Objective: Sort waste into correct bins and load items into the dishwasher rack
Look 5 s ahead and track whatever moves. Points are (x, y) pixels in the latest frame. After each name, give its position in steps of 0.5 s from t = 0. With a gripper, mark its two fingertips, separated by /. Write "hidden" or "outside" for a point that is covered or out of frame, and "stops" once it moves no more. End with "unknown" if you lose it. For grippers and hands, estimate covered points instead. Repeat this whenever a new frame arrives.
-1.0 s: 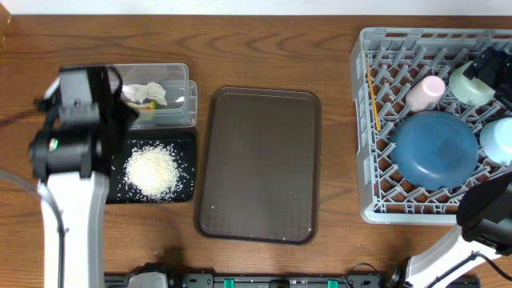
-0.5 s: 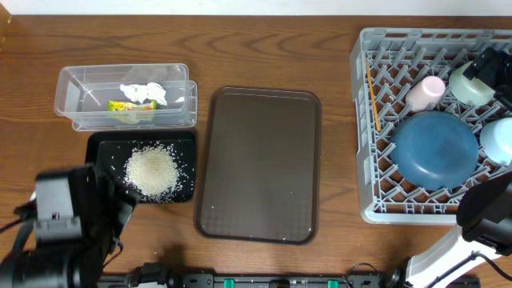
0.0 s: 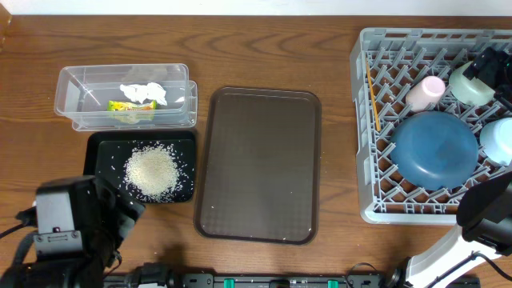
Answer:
robot's left gripper: (93, 245)/(124, 199) (130, 185)/(172, 175) (147, 166)/(186, 164) (140, 165)/(178, 159) stops
robot's right gripper: (474, 77)/outside (474, 77)/outside (474, 77)/outside (474, 77)/outside (474, 77)/outside (474, 77)/outside (474, 77)/outside (490, 68)/outside outside (485, 75)/outside (383, 130)/(423, 131)

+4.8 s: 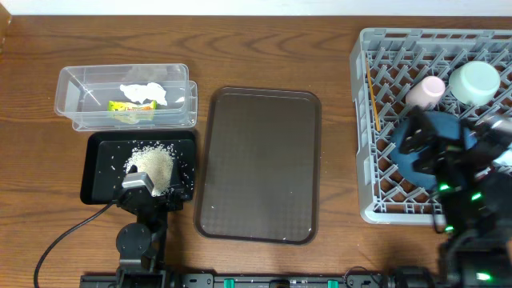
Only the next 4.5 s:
robot's right gripper: (411, 108)/(456, 119) (370, 156)/(407, 152) (363, 163)/(406, 155) (359, 168)/(402, 160) stops

